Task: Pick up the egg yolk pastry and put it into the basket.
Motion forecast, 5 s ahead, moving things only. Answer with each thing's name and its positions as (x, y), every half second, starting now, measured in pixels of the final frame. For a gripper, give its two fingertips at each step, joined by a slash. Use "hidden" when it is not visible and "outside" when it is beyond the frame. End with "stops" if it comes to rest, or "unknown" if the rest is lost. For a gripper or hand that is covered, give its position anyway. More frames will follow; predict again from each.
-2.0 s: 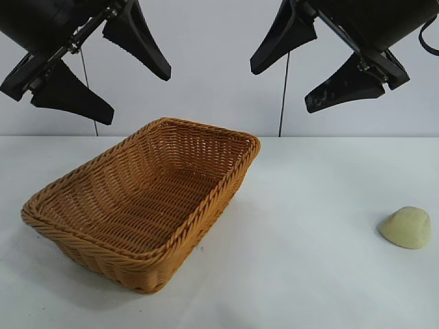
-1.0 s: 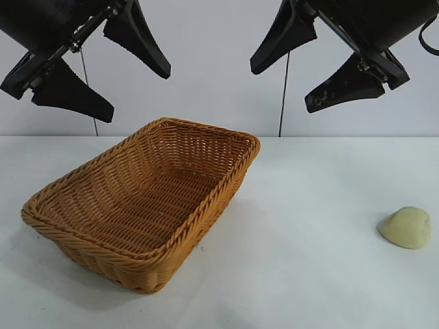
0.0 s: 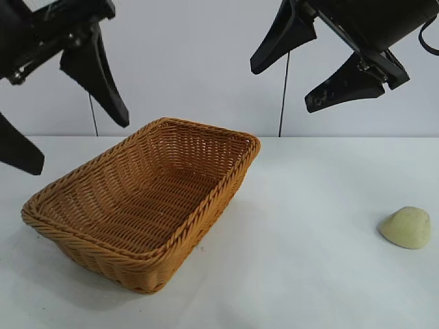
brown wicker basket: (142, 202) (142, 202) (142, 202) (142, 202) (176, 206) (162, 187) (206, 178) (212, 191) (209, 211) (208, 215) (208, 215)
robot's left gripper: (51, 166)/(108, 137) (1, 213)/(55, 176) (48, 257)/(93, 220) (65, 284)/(106, 248) (87, 265)/(92, 260) (64, 227)/(70, 223) (107, 183)/(113, 181) (113, 182)/(119, 180) (109, 221)/(114, 219) (99, 224)/(126, 215) (95, 173)/(137, 162)

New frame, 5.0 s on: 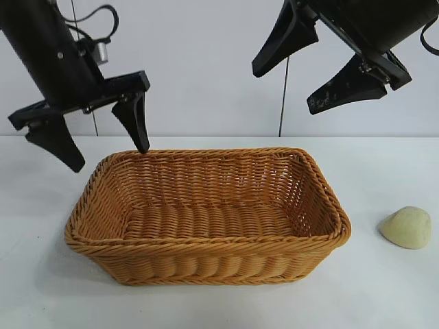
robot's left gripper: (95, 173)/(137, 162) (51, 121)/(94, 118) outside/(10, 123) outside outside stops
robot's right gripper: (258, 82)/(293, 110) (258, 82)/(293, 110) (258, 82)/(293, 110) (258, 83)/(294, 111) (258, 83)/(294, 111) (258, 83)/(294, 111) (280, 105)/(319, 126) (370, 127)/(417, 130) (394, 157)/outside (378, 220)/(420, 223) (391, 238)/(409, 239)

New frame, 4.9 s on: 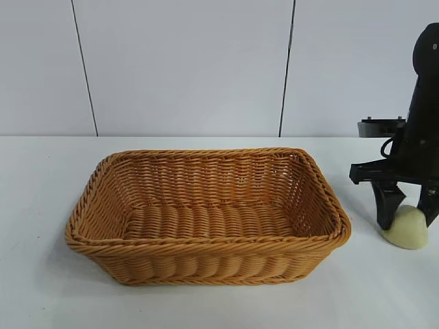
pale yellow egg yolk pastry: (405, 228) (413, 193) (417, 97) (320, 115) (225, 139) (202, 186) (201, 206) (201, 215) stops
robot's right gripper: (385, 237)/(413, 239) (401, 211)/(409, 212) (404, 105)/(413, 106) (312, 104)/(320, 104) (211, 148)/(219, 148) (191, 206)/(198, 205) (180, 216)/(220, 209) (171, 124)/(215, 121) (251, 72)/(290, 70) (365, 64)/(406, 65) (375, 74)/(418, 78)

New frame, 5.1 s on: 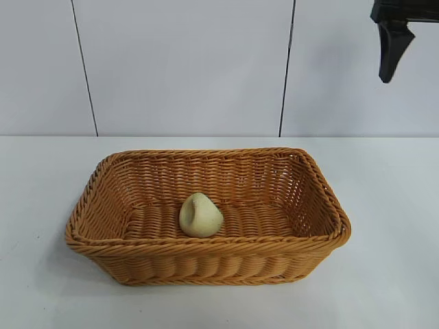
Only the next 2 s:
robot's right gripper: (393, 87)/outside outside outside stops

